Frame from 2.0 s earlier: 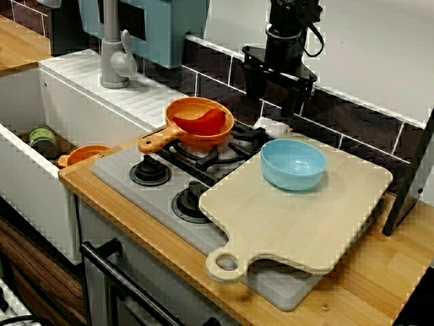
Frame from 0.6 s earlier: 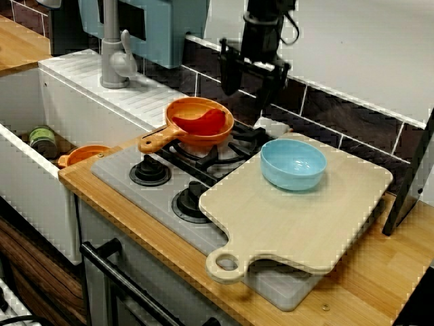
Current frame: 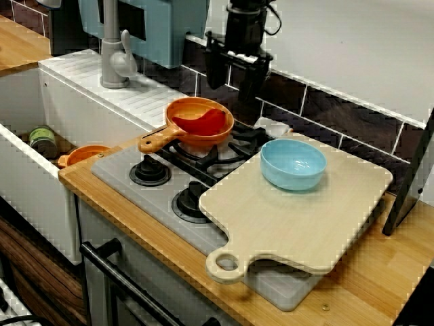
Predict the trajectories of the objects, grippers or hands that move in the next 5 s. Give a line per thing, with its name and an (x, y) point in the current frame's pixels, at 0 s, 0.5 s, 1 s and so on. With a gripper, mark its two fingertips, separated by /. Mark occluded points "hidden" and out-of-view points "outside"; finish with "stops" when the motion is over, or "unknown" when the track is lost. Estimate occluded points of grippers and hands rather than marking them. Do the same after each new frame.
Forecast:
red chili pepper: (202, 123) (202, 123) (202, 123) (202, 123) (202, 121) (202, 119) (202, 117) (210, 104) (226, 90) (247, 110) (262, 109)
black robot gripper: (214, 87)/(245, 101) (194, 88)/(225, 101) (191, 97)/(222, 109) (187, 107)/(220, 118) (190, 109)/(221, 120) (193, 110)/(222, 121) (197, 110)/(224, 123) (209, 98)/(235, 111) (228, 84)/(254, 97) (251, 105)/(276, 119) (266, 104)/(292, 118)

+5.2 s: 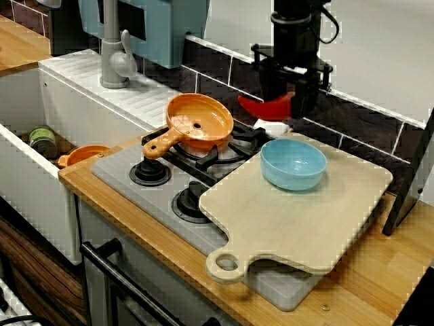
red chili pepper: (268, 108) (271, 112) (276, 120) (281, 131) (285, 140) (289, 150) stops
black robot gripper: (272, 103)/(298, 117) (275, 107)/(302, 122) (280, 114)/(308, 129) (281, 113)/(310, 128) (277, 102)/(309, 115) (273, 91)/(307, 102) (261, 83)/(295, 95) (240, 82)/(271, 95) (207, 73)/(234, 86) (174, 69)/(201, 80) (144, 75)/(170, 86)

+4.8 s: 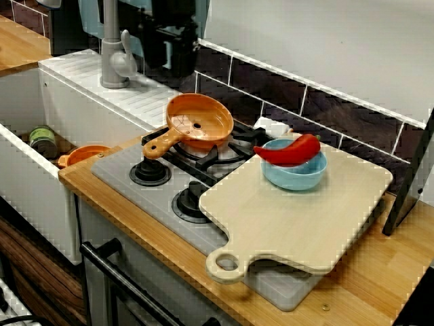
orange frying pan: (194, 124) (194, 124) (194, 124) (194, 124) (194, 124) (194, 124) (193, 126) (193, 115) (194, 94) (195, 104) (195, 114)
black robot gripper: (155, 67)/(181, 77) (144, 80)/(172, 90) (149, 88)/(178, 98) (153, 95)/(182, 105) (156, 99)/(185, 109) (160, 102)/(184, 111) (167, 108)/(177, 114) (169, 100)/(177, 105) (177, 79)/(184, 84) (184, 88)/(190, 93) (191, 96)/(196, 102)

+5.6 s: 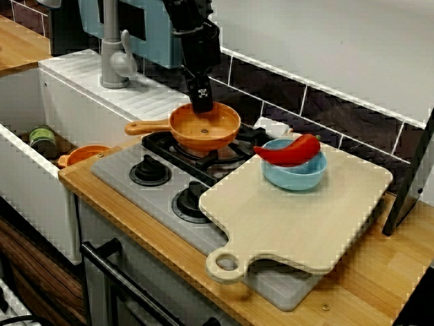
black robot gripper: (199, 107)/(203, 112) (195, 97)/(206, 109) (193, 92)/(209, 103) (189, 89)/(205, 100) (168, 79)/(180, 90) (148, 83)/(158, 95) (137, 90)/(145, 103) (126, 97)/(133, 110) (141, 112)/(149, 127) (158, 127)/(166, 141) (160, 130)/(165, 139)

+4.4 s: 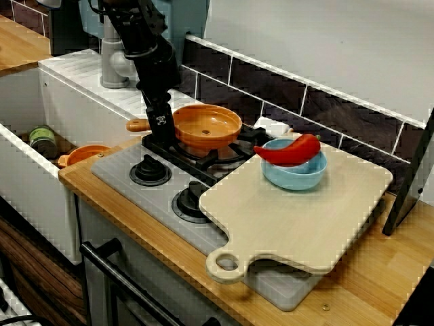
orange frying pan: (197, 127) (197, 125) (197, 117) (199, 99) (205, 77) (211, 55) (218, 33) (215, 41) (212, 90) (216, 102) (216, 109)
black robot gripper: (158, 126)/(167, 142) (159, 129)/(165, 139) (160, 123)/(164, 130) (161, 103)/(165, 109) (166, 80)/(171, 86) (172, 59)/(177, 64) (178, 37)/(183, 42) (176, 45)/(181, 50) (175, 95)/(179, 101) (179, 106)/(183, 113) (178, 113)/(183, 121)

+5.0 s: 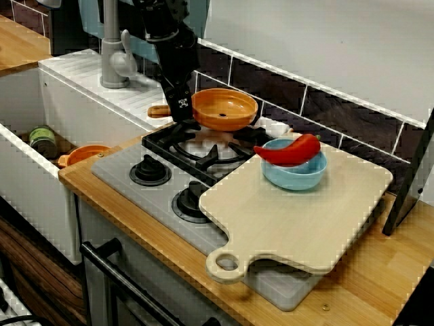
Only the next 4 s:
orange frying pan: (216, 109) (215, 113) (213, 117) stops
black robot gripper: (178, 113)/(183, 121) (178, 105)/(186, 115) (178, 98)/(189, 110) (183, 89)/(194, 102) (193, 103)/(205, 117) (201, 122)/(212, 137) (206, 115)/(218, 130) (212, 112)/(224, 127) (212, 117)/(223, 132)

